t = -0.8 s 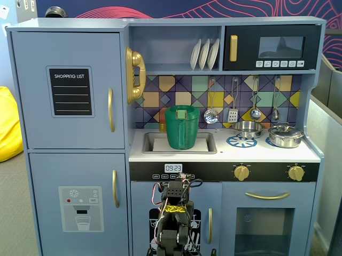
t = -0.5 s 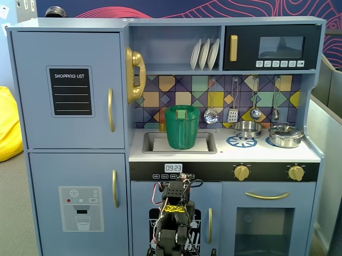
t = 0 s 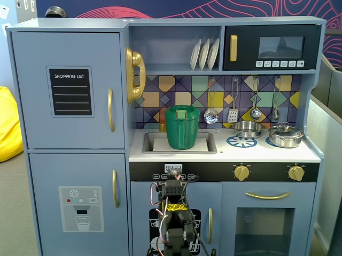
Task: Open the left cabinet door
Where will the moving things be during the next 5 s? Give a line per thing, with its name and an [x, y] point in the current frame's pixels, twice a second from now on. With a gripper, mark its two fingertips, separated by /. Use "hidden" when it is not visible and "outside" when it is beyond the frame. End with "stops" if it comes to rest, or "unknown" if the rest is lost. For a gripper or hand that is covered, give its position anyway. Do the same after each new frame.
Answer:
blue cabinet door with shopping list: [71, 92] [71, 92] [71, 92] [71, 92] [69, 94] [65, 97] [65, 97] [65, 97] [49, 103] [45, 104] [45, 104]
gripper: [178, 224]/[178, 224] [144, 153]/[144, 153] [125, 116]/[119, 117] [113, 111]/[106, 113] [94, 115]/[89, 118] [96, 119]/[92, 122] [134, 126]/[130, 127] [121, 129]/[118, 131] [87, 138]/[83, 142] [159, 168]/[158, 168] [182, 222]/[182, 222]

